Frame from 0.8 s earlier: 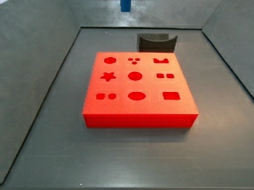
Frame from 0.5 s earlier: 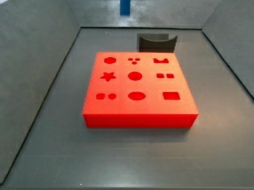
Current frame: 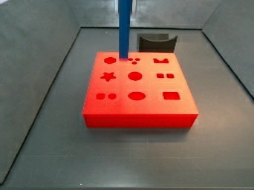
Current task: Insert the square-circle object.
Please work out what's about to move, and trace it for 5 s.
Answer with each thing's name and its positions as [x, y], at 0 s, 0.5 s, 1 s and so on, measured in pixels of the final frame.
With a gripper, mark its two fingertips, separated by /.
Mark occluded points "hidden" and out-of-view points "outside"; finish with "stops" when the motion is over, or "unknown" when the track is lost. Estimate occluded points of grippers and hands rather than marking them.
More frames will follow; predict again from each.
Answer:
blue square-circle peg: [125, 24] [125, 40] [121, 50] [114, 57] [111, 60] [111, 64] [112, 69] [108, 72] [104, 74] [104, 75] [105, 79]
gripper: [138, 12]/[112, 11] [138, 36]/[115, 34] [131, 44]/[113, 39] [121, 55]/[110, 46] [112, 61]/[108, 50] [110, 65]/[112, 53] [110, 70]/[112, 58] [106, 72]/[109, 61] [102, 73]/[105, 62] [101, 76]/[105, 64] [103, 80]/[106, 69]

